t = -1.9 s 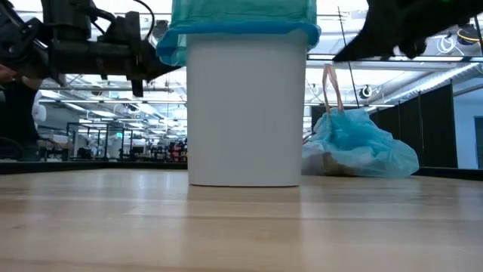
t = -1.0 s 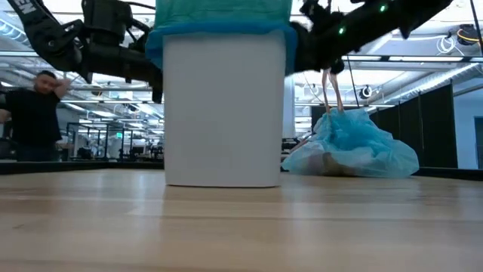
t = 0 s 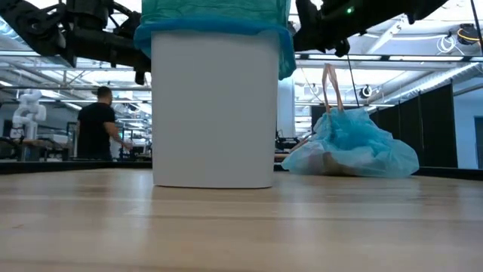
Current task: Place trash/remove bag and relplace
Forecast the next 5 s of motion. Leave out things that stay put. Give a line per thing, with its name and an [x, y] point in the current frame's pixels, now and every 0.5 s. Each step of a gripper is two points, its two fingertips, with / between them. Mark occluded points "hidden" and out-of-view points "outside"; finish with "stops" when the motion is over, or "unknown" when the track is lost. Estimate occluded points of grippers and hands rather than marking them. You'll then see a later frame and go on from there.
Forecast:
white trash bin: [214, 91] [214, 91] [205, 92] [206, 92] [206, 92] [206, 92] [202, 92] [205, 92] [208, 92] stops
green bin liner with blue hem: [216, 22] [216, 22] [205, 22] [206, 22] [208, 21] [208, 21] [202, 22] [201, 30] [204, 34] [206, 34] [209, 33]
robot's left gripper: [186, 60]/[186, 60] [187, 51]/[187, 51] [198, 70]/[198, 70] [194, 84]/[194, 84] [168, 48]/[168, 48] [151, 37]/[151, 37] [162, 60]/[162, 60] [168, 81]/[168, 81] [168, 85]/[168, 85] [158, 50]/[158, 50] [130, 86]/[130, 86]
robot's right gripper: [285, 49]/[285, 49] [278, 54]/[278, 54] [265, 78]/[265, 78] [267, 76]/[267, 76] [299, 47]/[299, 47] [298, 33]/[298, 33] [273, 63]/[273, 63] [275, 85]/[275, 85] [285, 63]/[285, 63] [294, 46]/[294, 46] [291, 52]/[291, 52]

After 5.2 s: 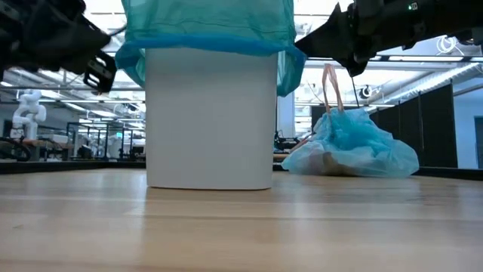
green bin liner with blue hem: [210, 33] [210, 33] [203, 36] [206, 42] [215, 50] stops
robot's left gripper: [107, 42]/[107, 42] [118, 29]/[118, 29] [132, 42]/[132, 42] [140, 59]/[140, 59] [149, 71]/[149, 71] [149, 86]/[149, 86] [134, 75]/[134, 75] [126, 29]/[126, 29] outside [129, 4]/[129, 4] [129, 4]/[129, 4]
robot's right gripper: [291, 52]/[291, 52] [289, 50]/[289, 50] [280, 60]/[280, 60] [277, 86]/[277, 86] [282, 70]/[282, 70] [293, 47]/[293, 47] [296, 46]/[296, 46] outside outside [213, 21]/[213, 21] [224, 57]/[224, 57]

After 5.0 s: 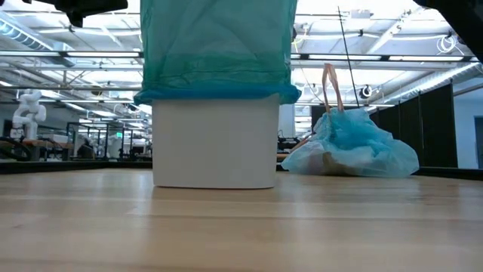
white trash bin: [215, 92] [225, 93] [233, 93] [238, 94] [240, 94] [240, 94] [239, 94] [239, 94] [239, 94] [239, 94] [232, 95]
green bin liner with blue hem: [218, 51] [228, 49] [235, 47] [240, 47] [243, 46] [242, 45] [241, 43] [241, 43] [241, 42] [241, 41] [235, 38]
robot's right gripper: [224, 57]/[224, 57] [257, 62]/[257, 62] [262, 36]/[262, 36] [251, 26]/[251, 26] [235, 7]/[235, 7] [230, 51]/[230, 51] [233, 65]/[233, 65] [232, 38]/[232, 38] [239, 75]/[239, 75] [241, 84]/[241, 84] [235, 94]/[235, 94]

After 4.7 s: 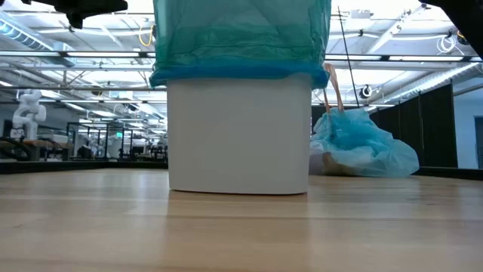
white trash bin: [239, 94] [228, 95] [226, 95] [225, 95] [223, 95] [223, 95] [222, 96] [221, 97] [226, 97] [239, 97] [238, 98]
green bin liner with blue hem: [241, 41] [232, 36] [230, 35] [228, 34] [226, 33] [225, 35] [223, 32] [223, 32] [227, 31] [238, 30] [237, 27]
robot's right gripper: [239, 89]/[239, 89] [237, 94]/[237, 94] [240, 65]/[240, 65] [241, 97]/[241, 97] [238, 57]/[238, 57] [219, 44]/[219, 44] [217, 7]/[217, 7] outside [224, 3]/[224, 3] [237, 32]/[237, 32] [237, 75]/[237, 75]

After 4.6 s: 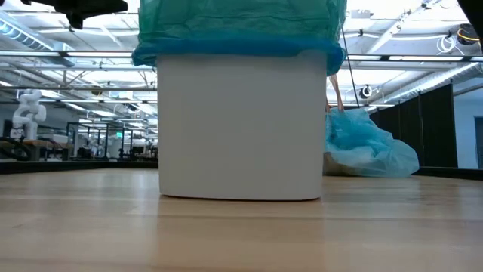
green bin liner with blue hem: [241, 29] [236, 27] [231, 24] [233, 23] stops
robot's right gripper: [239, 40]/[239, 40] [237, 84]/[237, 84] [235, 92]/[235, 92] [251, 81]/[251, 81] [244, 104]/[244, 104] [249, 102]/[249, 102] [236, 122]/[236, 122] [250, 96]/[250, 96] [248, 67]/[248, 67] outside outside

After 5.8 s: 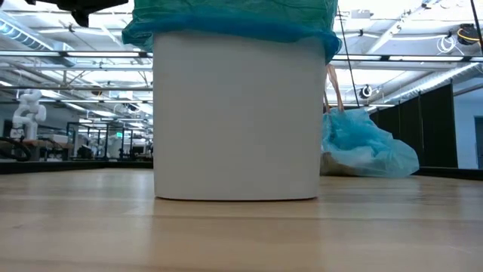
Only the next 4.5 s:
robot's left gripper: [129, 0]/[129, 0] [148, 18]/[148, 18] [117, 38]/[117, 38] [119, 72]/[119, 72] [118, 67]/[118, 67] [126, 86]/[126, 86] stops
robot's right gripper: outside outside [381, 23]/[381, 23] [377, 51]/[377, 51] [374, 72]/[374, 72] [366, 90]/[366, 90] [375, 70]/[375, 70] stops

